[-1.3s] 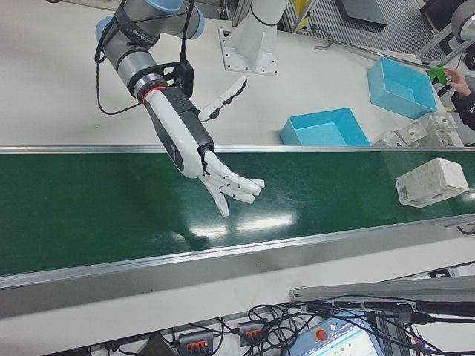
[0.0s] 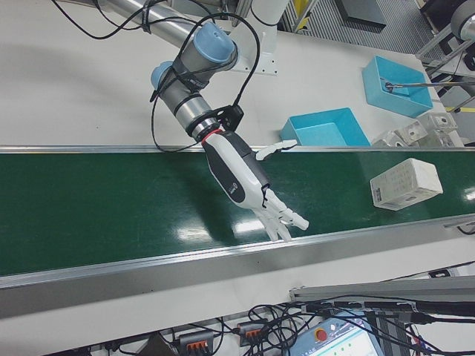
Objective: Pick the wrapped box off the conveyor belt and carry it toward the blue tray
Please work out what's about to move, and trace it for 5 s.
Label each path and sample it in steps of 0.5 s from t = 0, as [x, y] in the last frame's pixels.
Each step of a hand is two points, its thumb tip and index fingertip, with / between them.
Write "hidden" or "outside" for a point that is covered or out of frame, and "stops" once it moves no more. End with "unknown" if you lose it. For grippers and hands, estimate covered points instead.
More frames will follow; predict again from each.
white wrapped box: [406, 184] [397, 185] [392, 185] [381, 185] [368, 186] [355, 187] [343, 187] [333, 188] [325, 188] [332, 172] [341, 152]
blue plastic tray: [397, 87] [343, 83] [327, 88] [318, 91] [311, 92] [304, 93] stops
metal reacher with green handle: [438, 85] [405, 85] [395, 93] [391, 90] [389, 83] [386, 77] stops
five-fingered robot hand: [296, 142]/[308, 225] [300, 141]/[312, 223] [300, 140]/[313, 222] [300, 140]/[313, 221] [300, 140]/[313, 219] [301, 141]/[312, 217] [300, 143]/[311, 219] [301, 146]/[310, 221] [303, 149]/[314, 222] [316, 138]/[327, 202] [330, 124]/[341, 180]
human hand: outside [463, 91]/[459, 79] [461, 94]/[456, 83] [459, 99]/[453, 88] [458, 104]/[450, 94] [457, 110]/[448, 100] outside outside [440, 136]/[437, 131] [427, 137]/[423, 131] [412, 137]/[406, 132]

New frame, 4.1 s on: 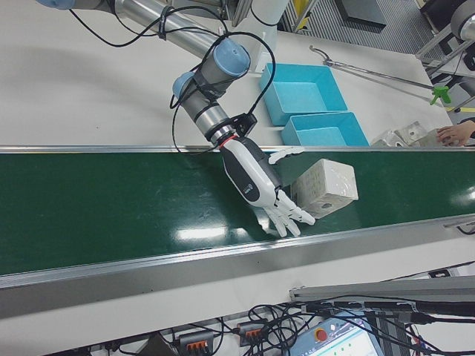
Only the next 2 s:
white wrapped box: [324, 188] [333, 169] [342, 150] [350, 130] [355, 105]
white wrapped box: [388, 143] [388, 143] [388, 143] [391, 141] [407, 130]
five-fingered robot hand: [304, 149]/[314, 222] [318, 136]/[328, 200] [332, 123]/[343, 178] [344, 108]/[356, 155] [348, 87]/[360, 128]
human hand: [440, 136]/[437, 131] [425, 137]/[421, 131] [410, 137]/[404, 132] [399, 136]/[392, 133] [409, 127]/[402, 133]

